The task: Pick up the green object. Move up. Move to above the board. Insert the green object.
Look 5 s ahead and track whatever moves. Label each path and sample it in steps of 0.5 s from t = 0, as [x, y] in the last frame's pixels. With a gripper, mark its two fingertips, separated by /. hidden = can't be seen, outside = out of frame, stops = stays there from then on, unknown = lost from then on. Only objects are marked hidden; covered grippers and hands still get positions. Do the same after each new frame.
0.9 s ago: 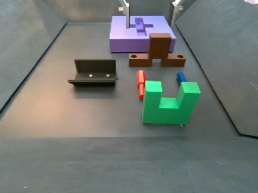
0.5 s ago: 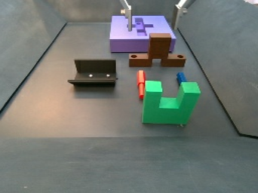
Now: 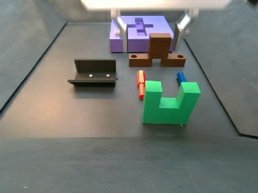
green U-shaped block: [169, 103] [169, 103] [169, 103] [169, 103] [169, 103] [163, 100] [163, 99] [165, 94] [168, 81] [181, 35] [178, 8]
gripper: [126, 48]/[171, 48] [127, 77]/[172, 78] [121, 86]/[164, 88] [123, 92]/[163, 94] [124, 95]/[163, 96] [136, 92]/[153, 93] [135, 91]/[152, 91] [136, 92]/[153, 93] [138, 78]/[158, 78] [143, 14]/[170, 15] outside

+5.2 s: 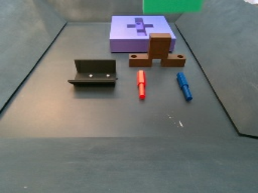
green U-shaped block: [174, 2] hidden hidden hidden hidden [141, 3] [140, 6] [141, 10] [141, 11] [141, 11] [142, 14]
gripper: outside outside outside outside outside outside outside [125, 4]/[135, 4] [125, 4]/[135, 5] stops

